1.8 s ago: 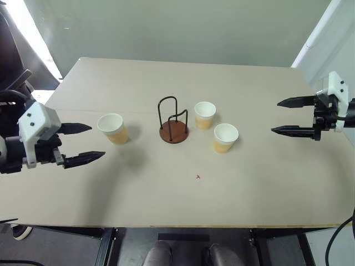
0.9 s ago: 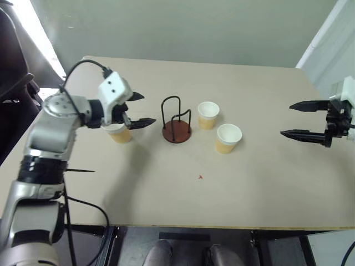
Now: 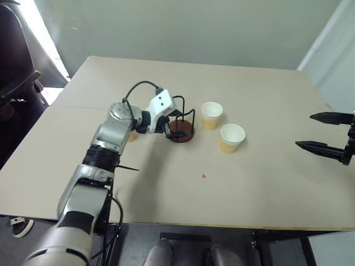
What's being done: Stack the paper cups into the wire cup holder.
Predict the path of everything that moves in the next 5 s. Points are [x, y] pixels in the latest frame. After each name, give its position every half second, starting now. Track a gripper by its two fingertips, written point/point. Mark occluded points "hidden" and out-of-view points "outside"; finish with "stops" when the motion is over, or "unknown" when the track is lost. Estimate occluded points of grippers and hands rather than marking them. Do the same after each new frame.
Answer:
wire cup holder with wooden base: [180, 122] [183, 130] [196, 147] [212, 166] [208, 168] [205, 167] [203, 166] [201, 166] [198, 166] [197, 166] [195, 166]
yellow and white paper cup: [232, 138] [233, 138] [232, 138] [231, 138] [230, 138] [228, 137] [226, 137] [221, 126] [215, 116] [209, 136] [201, 155]
yellow and white paper cup: [211, 115] [212, 116] [212, 116] [210, 116] [210, 116] [207, 115] [205, 115] [203, 115] [200, 115] [199, 115] [196, 114]
yellow and white paper cup: [124, 126] [124, 127] [123, 127] [120, 128] [120, 129] [117, 130] [114, 130] [111, 131] [108, 131] [106, 131] [103, 132]
left gripper: [183, 113]/[187, 134] [183, 128]/[186, 138] [196, 149]/[197, 152] [212, 168]/[213, 172] [198, 166]/[201, 180] [170, 151]/[176, 171] [148, 134]/[156, 160] [149, 137]/[157, 162] [151, 140]/[158, 164] [150, 141]/[158, 165] [147, 142]/[155, 165]
right gripper: [310, 116]/[295, 142] [311, 116]/[296, 142] [308, 117]/[294, 142] [295, 119]/[284, 145] [277, 123]/[270, 150] [250, 128]/[249, 153] [226, 135]/[231, 158] [221, 132]/[222, 147] [216, 129]/[213, 136] [212, 147]/[208, 154] [202, 125]/[207, 147]

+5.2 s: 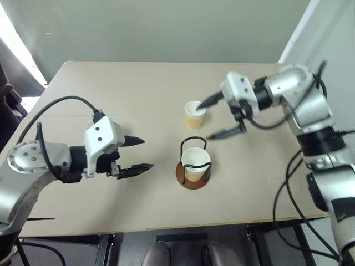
yellow and white paper cup: [195, 114] [197, 114] [196, 114] [198, 116] [216, 114] [200, 138] [200, 144] [198, 152] [195, 160] stops
yellow and white paper cup: [101, 132] [104, 131] [102, 131] [105, 130] [100, 132] [100, 132] [100, 132] [102, 132] [104, 132] [106, 128] [185, 93]
left gripper: [145, 142]/[154, 165] [138, 130]/[150, 152] [140, 122]/[154, 142] [140, 120]/[154, 141] [155, 140]/[163, 164] [158, 143]/[165, 167] [153, 143]/[160, 167] [132, 135]/[138, 155] [111, 127]/[116, 144] [113, 134]/[115, 138] [186, 110]/[189, 115]
right gripper: [196, 109]/[206, 139] [197, 109]/[199, 131] [194, 115]/[195, 134] [195, 118]/[194, 125] [225, 116]/[221, 125] [207, 138]/[204, 149] [210, 136]/[208, 152] [220, 118]/[224, 143] [230, 99]/[239, 135] [236, 105]/[242, 140] [247, 126]/[256, 165]

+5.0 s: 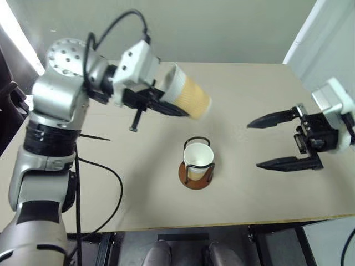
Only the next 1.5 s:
yellow and white paper cup: [185, 93] [194, 134] [199, 145] [205, 156]
left gripper: [186, 110]/[189, 115] [192, 147]/[191, 152] [200, 145]/[187, 159] [211, 140]/[185, 165]

